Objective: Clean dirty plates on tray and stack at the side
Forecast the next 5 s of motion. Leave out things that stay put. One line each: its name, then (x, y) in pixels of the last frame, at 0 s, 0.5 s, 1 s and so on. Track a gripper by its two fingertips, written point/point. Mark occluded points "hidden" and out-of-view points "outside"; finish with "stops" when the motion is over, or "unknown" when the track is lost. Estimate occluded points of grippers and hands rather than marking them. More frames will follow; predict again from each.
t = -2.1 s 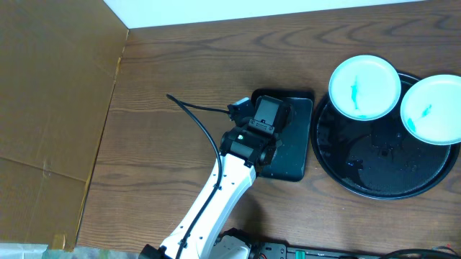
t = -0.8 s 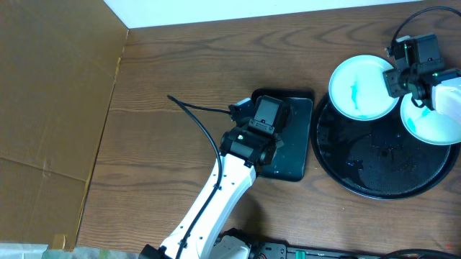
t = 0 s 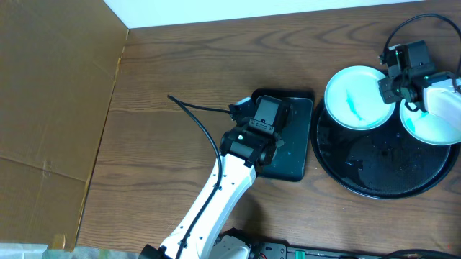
pale green plate: (359, 98) (359, 104) (357, 145) (362, 150) stops
left gripper: (279, 121)/(277, 143) (279, 121)/(277, 143) (279, 121)/(277, 143) (279, 121)/(277, 143) (280, 117)/(281, 140) (283, 114)/(283, 137) (287, 111)/(286, 135) (283, 107)/(282, 132) (276, 119)/(278, 141) stops
right gripper: (381, 90)/(385, 92) (385, 93)/(390, 95) (380, 125)/(385, 127) (384, 137)/(388, 139) stops

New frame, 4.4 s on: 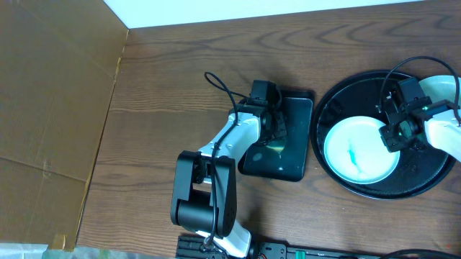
pale green plate: (439, 110) (439, 111) (439, 112) (439, 112) (442, 117) (444, 120) (444, 120) (444, 121) stops
green and yellow sponge: (275, 140) (276, 137) (276, 134) (277, 131) (305, 132) (341, 140) (357, 148) (357, 149) (359, 147) (358, 148) (341, 138)
left gripper: (276, 124)/(278, 140) (275, 123)/(278, 140) (275, 122)/(278, 140) (274, 121)/(277, 140) (305, 122)/(305, 142) (341, 130)/(341, 147) (358, 137)/(359, 153) (359, 138)/(361, 153) (360, 136)/(362, 152) (360, 136)/(362, 152) (344, 128)/(346, 144)

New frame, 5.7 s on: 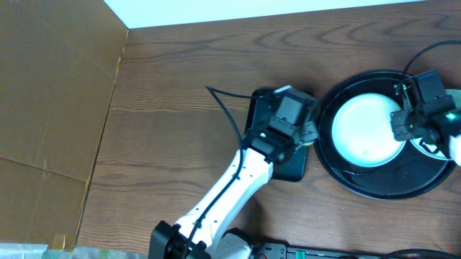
pale green plate: (369, 130) (392, 101) (395, 76) (379, 124) (362, 128) stops
green and yellow sponge: (304, 132) (282, 137) (281, 139) (282, 140) (296, 131) (341, 125) (363, 144) (350, 142) (348, 139) (346, 137) (344, 135)
left gripper: (308, 121)/(309, 140) (285, 123)/(286, 141) (283, 124)/(285, 142) (285, 124)/(286, 142) (294, 118)/(296, 137) (341, 115)/(342, 133) (363, 133)/(365, 150) (352, 135)/(354, 150) (350, 132)/(352, 148) (348, 130)/(350, 146) (346, 127)/(348, 143)
right gripper: (393, 125)/(397, 127) (407, 113)/(411, 113) (409, 91)/(413, 89) (390, 125)/(395, 127) (380, 125)/(385, 127) stops

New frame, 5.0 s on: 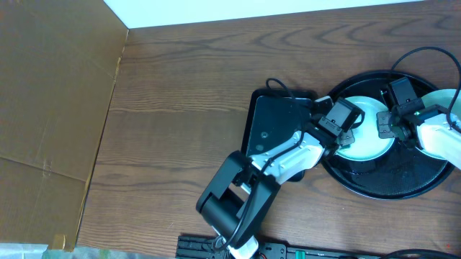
pale green plate: (359, 128) (360, 126) (369, 110) (396, 79) (402, 85) (407, 90) (460, 84) hidden hidden hidden hidden
left gripper: (346, 127)/(348, 143) (334, 118)/(336, 134) (306, 116)/(308, 133) (292, 118)/(294, 135) stops
right gripper: (378, 124)/(382, 127) (377, 124)/(382, 126) (380, 116)/(384, 117) (403, 91)/(408, 89) (413, 95)/(418, 95) (423, 99)/(427, 100) outside outside outside outside outside

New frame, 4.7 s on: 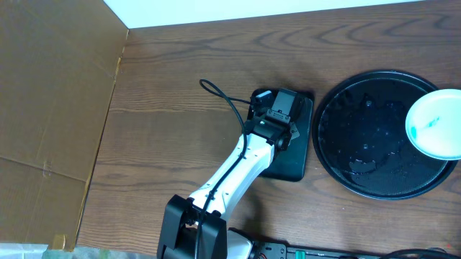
pale green plate: (443, 124) (443, 124) (437, 122) (426, 117) (390, 118) (373, 130) (371, 138) (370, 136) (369, 134) stops
green and yellow sponge: hidden hidden hidden hidden hidden hidden hidden hidden (292, 128) (312, 123) (350, 131)
left gripper: (291, 122)/(292, 138) (291, 122)/(292, 138) (291, 121)/(293, 138) (291, 121)/(293, 137) (292, 120)/(294, 137) (292, 120)/(294, 136) (296, 117)/(298, 133) (296, 119)/(297, 134) (294, 117)/(296, 133) (312, 114)/(314, 131) (350, 122)/(351, 139)
right gripper: outside outside outside outside (418, 115)/(422, 117) (404, 123)/(408, 125) (397, 123)/(401, 125) stops

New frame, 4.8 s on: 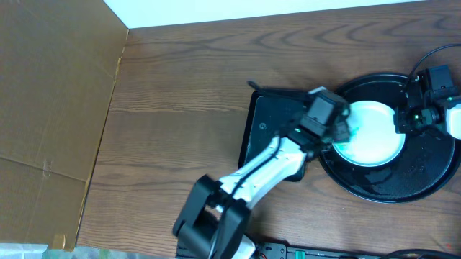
pale green plate: (367, 134) (367, 134) (366, 132) (364, 130) (364, 130) (364, 130) (362, 127) stops
green and yellow sponge: (341, 128) (364, 135) (361, 132) (341, 123) (353, 135) (362, 142) (355, 134) (349, 125) (346, 122) (343, 119) (340, 116)
left gripper: (341, 119)/(342, 137) (364, 126)/(365, 143) (361, 124)/(363, 140) (342, 116)/(344, 132) (355, 126)/(357, 142) (363, 132)/(365, 148) (355, 124)/(357, 140) (346, 117)/(349, 132) (345, 114)/(347, 131) (344, 112)/(345, 131) (342, 110)/(342, 131)

